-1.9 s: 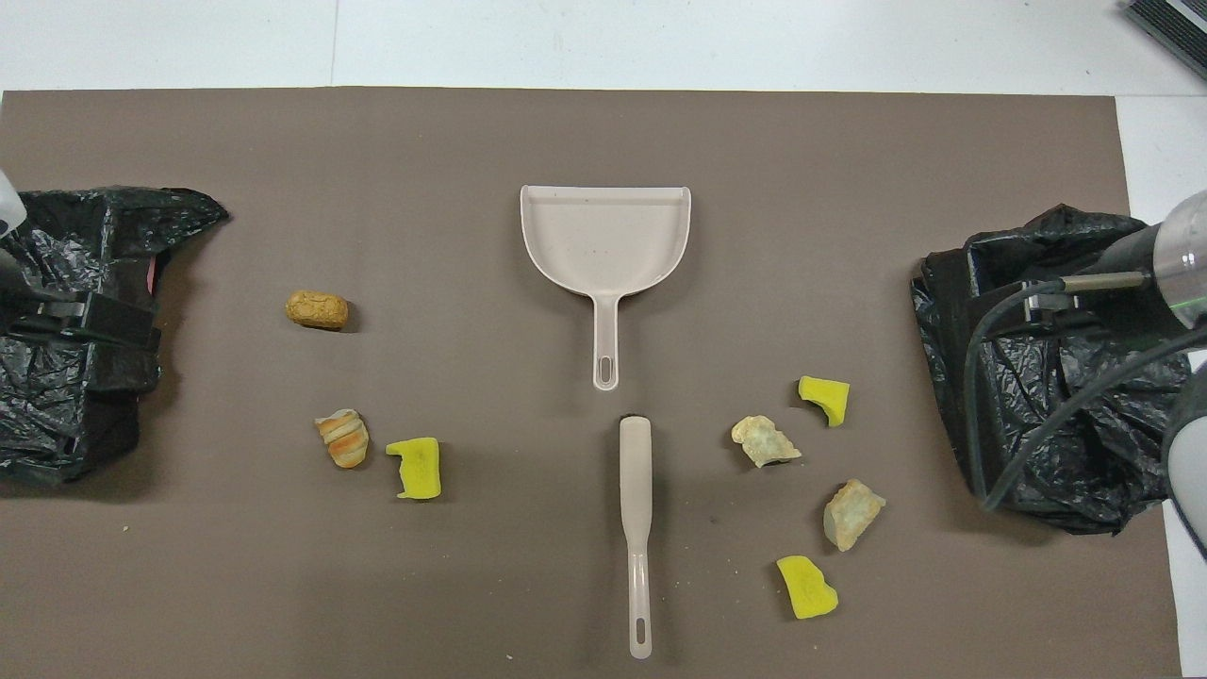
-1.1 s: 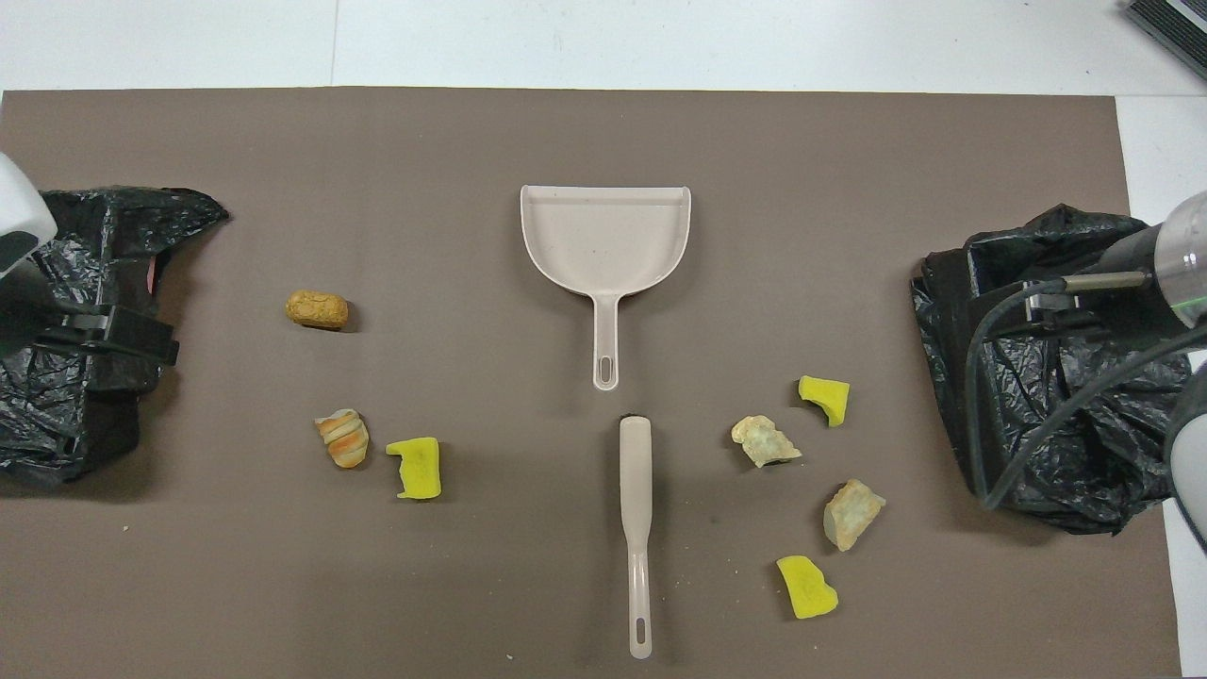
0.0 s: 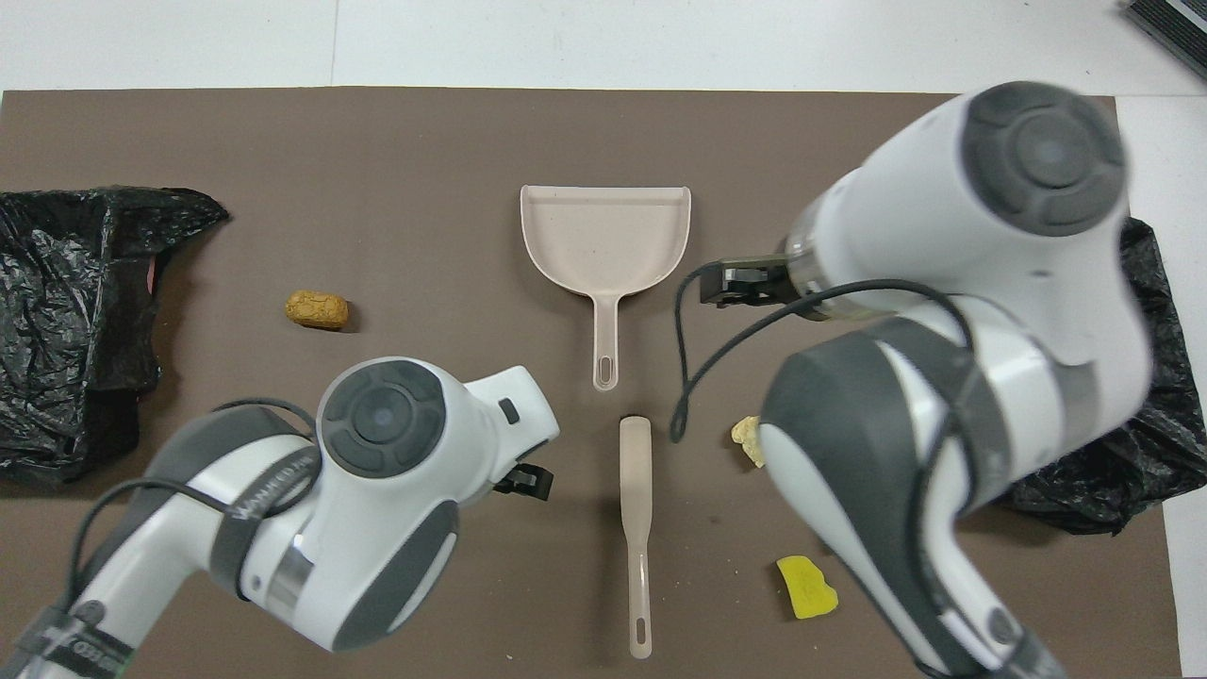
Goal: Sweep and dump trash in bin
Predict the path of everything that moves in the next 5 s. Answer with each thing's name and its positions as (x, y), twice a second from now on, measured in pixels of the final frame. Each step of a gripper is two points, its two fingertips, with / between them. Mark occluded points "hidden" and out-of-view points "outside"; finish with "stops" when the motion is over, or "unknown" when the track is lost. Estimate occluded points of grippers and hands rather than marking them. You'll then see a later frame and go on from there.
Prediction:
beige dustpan: (605, 255) (605, 255) (605, 255) (604, 252) (644, 201) (661, 198) (646, 255) (626, 324) (600, 365) (591, 384) (591, 389)
beige hand brush: (637, 532) (637, 532) (637, 532) (636, 532) (621, 527) (549, 468) (458, 435) (360, 417) (272, 373) (263, 357) (353, 373)
brown nugget: (317, 309) (317, 309) (317, 309) (317, 309) (317, 309) (317, 309) (317, 309) (317, 309) (317, 309) (331, 312) (420, 329)
robot's left gripper: (519, 477)/(443, 456) (616, 558)/(544, 539) (666, 601)/(594, 583) (665, 587)/(607, 575) (632, 558)/(613, 554) (565, 494)/(545, 494) (458, 432)/(438, 436) (382, 442)/(361, 451) (279, 389)/(258, 397) (266, 381)/(245, 381) (350, 394)/(331, 390)
robot's right gripper: (816, 298)/(725, 297) (669, 316)/(594, 317) (637, 344)/(568, 348) (622, 343)/(597, 343) (666, 298)/(642, 301) (746, 270)/(725, 283) (751, 302)/(737, 323) (744, 316)/(744, 340) (709, 340)/(713, 365) (697, 358)/(699, 381) (699, 365)/(701, 388)

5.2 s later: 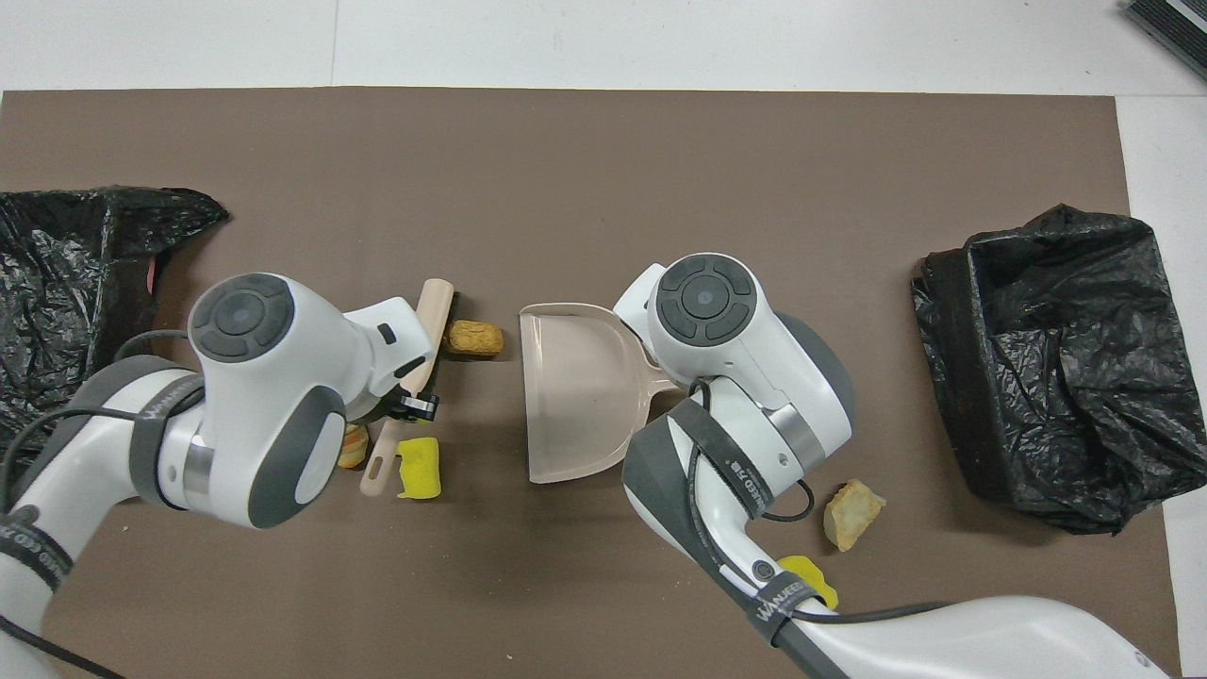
beige dustpan: (592, 389) (592, 388) (594, 387) (593, 388) (590, 390) (590, 390) (590, 390) (591, 390) (592, 389) (610, 369) (748, 324)
beige hand brush: (409, 385) (500, 437) (436, 460) (381, 499) (344, 528) (388, 506) (472, 466) (518, 456) (534, 463) (468, 426) (480, 448)
brown nugget: (475, 339) (566, 362) (564, 364) (562, 365) (560, 366) (560, 366) (561, 366) (578, 370) (606, 376) (636, 361) (780, 315)
striped croissant piece: (343, 438) (343, 438) hidden hidden (346, 436) (376, 417) (468, 375) (529, 354) (565, 347) (601, 322) (724, 280)
notched yellow sponge piece: (417, 468) hidden hidden (417, 468) (417, 468) (427, 463) (506, 431) (558, 431) (579, 433) (599, 416) (742, 377)
robot's left gripper: (412, 411)/(393, 407) (524, 468)/(504, 466) (461, 479)/(440, 484) (389, 532)/(369, 543) (360, 547)/(341, 560) (410, 525)/(393, 537) (495, 481)/(478, 491) (560, 490)/(540, 492) (531, 474)/(512, 475) (468, 448)/(449, 449) (503, 482)/(484, 483)
robot's right gripper: (699, 365)/(701, 388) (700, 365)/(701, 388) (703, 363)/(705, 386) (699, 363)/(702, 387) (698, 363)/(700, 387) (698, 364)/(701, 387) (699, 364)/(701, 388) (699, 365)/(702, 388) (707, 360)/(709, 383) (755, 328)/(756, 352) (914, 284)/(919, 310)

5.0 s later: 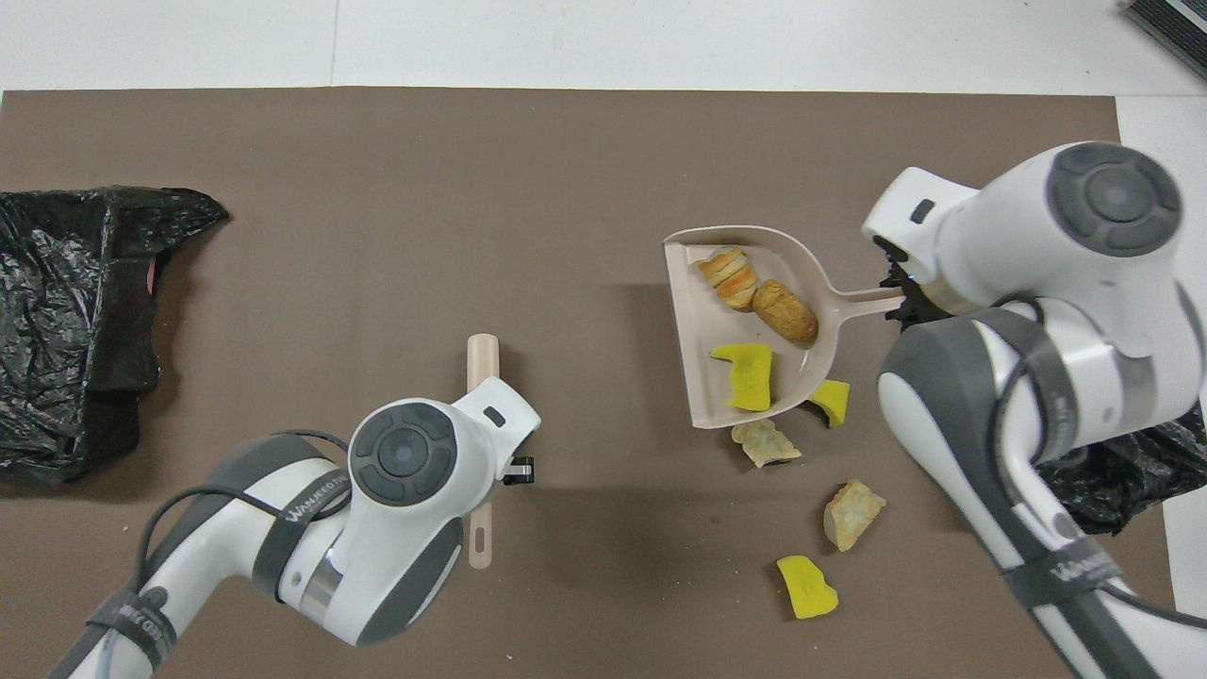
beige dustpan: (752, 323) (850, 321) (1049, 335) (1127, 352) (1145, 363) (1144, 355) (1135, 335) (991, 279) (788, 214) (669, 187) (582, 199)
beige hand brush: (481, 449) (511, 480) (546, 522) stops
brown nugget: (785, 313) (881, 313) (1083, 331) (1161, 350) (1115, 375) (1051, 357) (1014, 337) hidden hidden (1013, 332) (1013, 332)
striped croissant piece: (728, 279) (821, 278) (1020, 294) (1092, 311) (1079, 321) (1035, 316) (1010, 308) hidden hidden (1013, 304) (1013, 304)
notched yellow sponge piece: (747, 375) (840, 375) (1034, 392) (1115, 407) (1076, 427) (1057, 428) (1052, 415) hidden hidden (1054, 400) (1054, 400)
robot's left gripper: (506, 484)/(486, 485) (574, 549)/(554, 551) (575, 534)/(526, 543) (490, 425)/(416, 439) (371, 338)/(293, 351) (239, 325)/(152, 328) (167, 321)/(71, 321) (131, 315)/(30, 316) (133, 327)/(32, 326) stops
robot's right gripper: (919, 283)/(923, 309) (1126, 294)/(1128, 322) outside outside outside outside outside (1161, 266)/(1153, 299) (859, 305)/(836, 321) (668, 284)/(642, 287) (558, 310)/(534, 310)

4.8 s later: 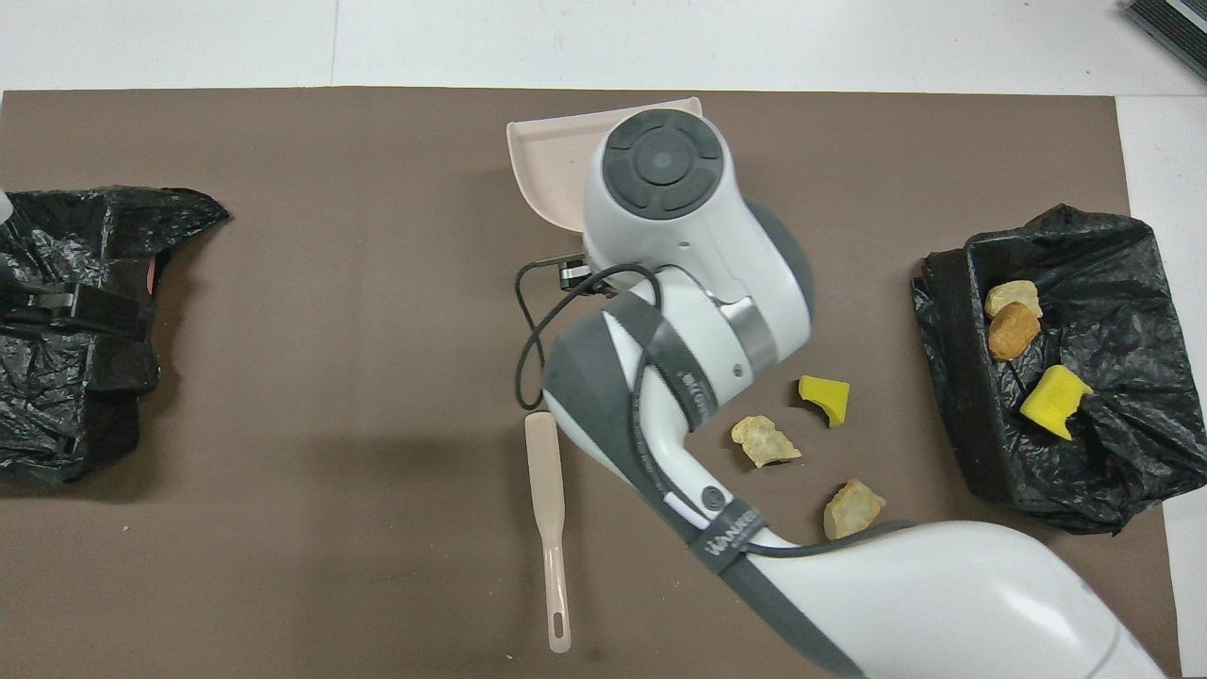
beige dustpan: (613, 181) (546, 222) stops
beige hand brush: (549, 528) (549, 528) (549, 528) (549, 528) hidden (549, 528) (549, 528) (552, 529) (577, 537) (668, 544) (792, 543)
robot's left gripper: (134, 328)/(33, 328) (134, 328)/(33, 328) (134, 328)/(33, 328) (133, 327)/(32, 327) (136, 327)/(34, 325) (279, 296)/(180, 285) (429, 268)/(343, 259) (517, 273)/(443, 264) (564, 306)/(495, 298) (556, 311)/(517, 306) (543, 310)/(520, 307)
robot's right gripper: (578, 304)/(553, 305) (552, 313)/(528, 313) (552, 316)/(521, 315) (560, 307)/(486, 297) (578, 424)/(489, 419) (593, 543)/(511, 540) (590, 585)/(518, 589) (572, 594)/(533, 597) (561, 605)/(541, 604) (662, 629)/(642, 626) (784, 622)/(763, 612)

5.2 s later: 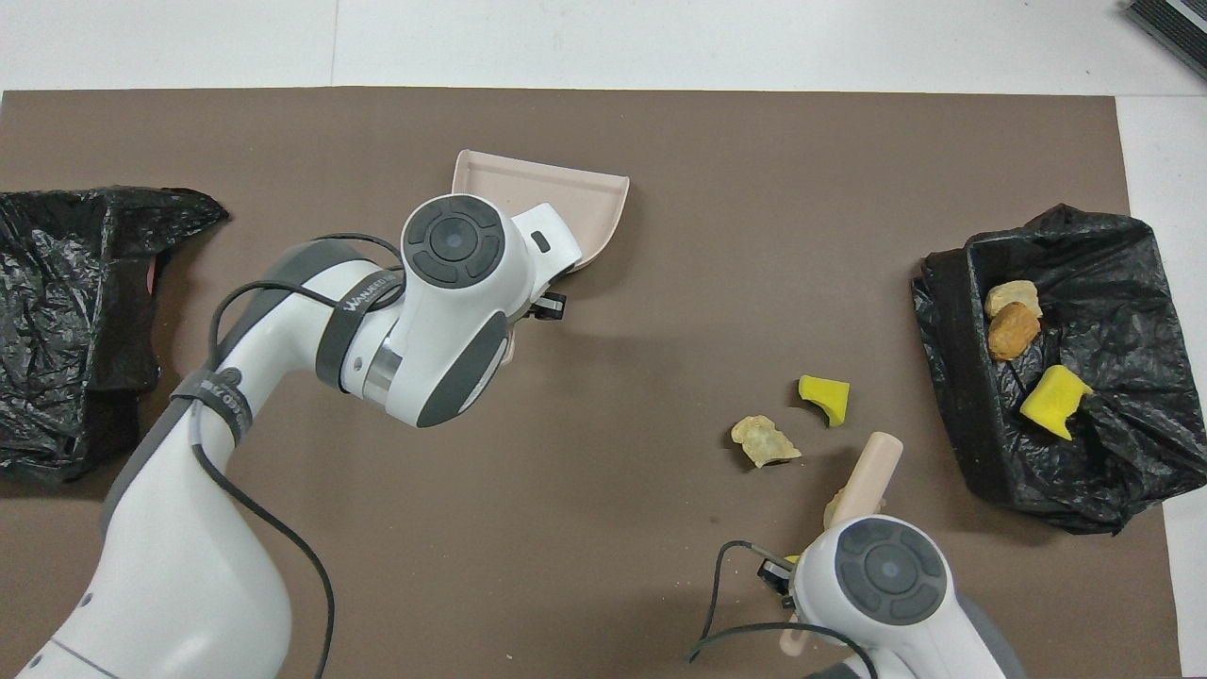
beige dustpan: (534, 226) (521, 241) (539, 318) (590, 403) (606, 418) (602, 411) (604, 398) (607, 397) (607, 401) (604, 408) (611, 429)
beige hand brush: (839, 539) (873, 556) (841, 534) (768, 459) (661, 460) (677, 425) (761, 347) (801, 323) (740, 371) (711, 431) (800, 479)
small curved yellow sponge piece: (826, 398) (826, 398) (826, 398) (785, 349) (754, 332) (754, 332) (754, 332) (750, 336) (718, 376) (690, 450) (715, 458)
pale crumpled scrap: (764, 441) (764, 441) (764, 441) (708, 408) (625, 367) (627, 356) (620, 337) (614, 332) (611, 336) (609, 344) (626, 363)
tan bread chunk: (853, 513) (851, 513) (822, 502) (747, 429) (624, 423) (606, 426) (600, 412) (602, 408) (601, 416) (600, 423) (604, 440)
robot's left gripper: (522, 306)/(499, 301) (461, 318)/(443, 300) (448, 354)/(441, 331) (489, 423)/(487, 399) (518, 448)/(515, 424) (516, 443)/(512, 419) (513, 440)/(507, 416) (519, 443)/(511, 421) (525, 459)/(514, 437) (520, 463)/(511, 441) (515, 464)/(511, 439)
robot's right gripper: (819, 611)/(799, 599) (855, 621)/(836, 607) (825, 599)/(806, 588) (749, 522)/(731, 511) (645, 543)/(626, 537) (692, 499)/(671, 498) (781, 409)/(761, 411) (837, 367)/(818, 372) (756, 445)/(738, 451) (781, 502)/(762, 509) (831, 552)/(809, 554)

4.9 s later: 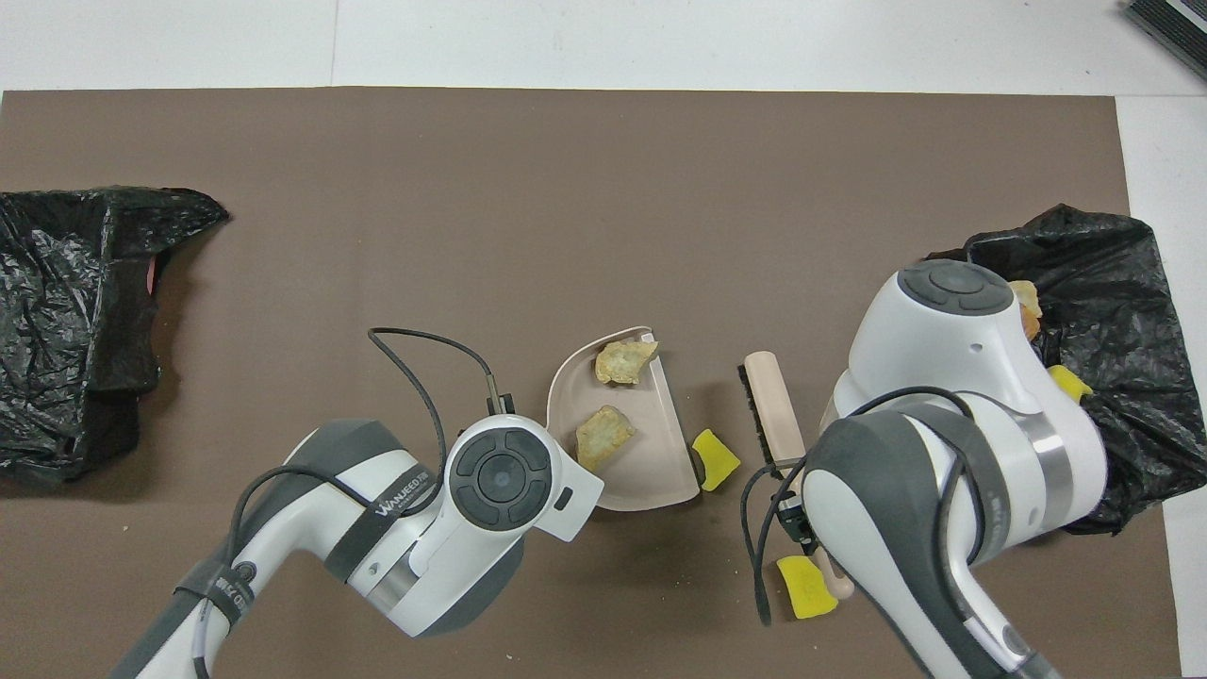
beige dustpan: (611, 426) (613, 450) stops
beige hand brush: (796, 471) (831, 543) (849, 613) (849, 621) (846, 614) (826, 609) (806, 607) (778, 571) (746, 533) (716, 503) (737, 500)
small curved yellow sponge piece: (715, 458) (715, 458) (715, 458) (715, 458) (715, 458) (715, 458) (715, 458) (715, 458) (707, 458) (686, 458) (690, 460)
rounded yellow sponge piece: (807, 587) hidden (807, 587) (807, 587) (807, 587) (807, 587) (803, 582) (799, 559) (764, 535) (704, 510) (702, 502)
pale crumpled scrap: (624, 360) (640, 386) stops
robot's right gripper: (830, 546)/(808, 549) (839, 622)/(816, 615) outside outside outside/(825, 677) (813, 677)/(793, 666) outside (769, 663)/(749, 653) (715, 587)/(696, 580) (697, 576)/(676, 570) (752, 588)/(730, 585)

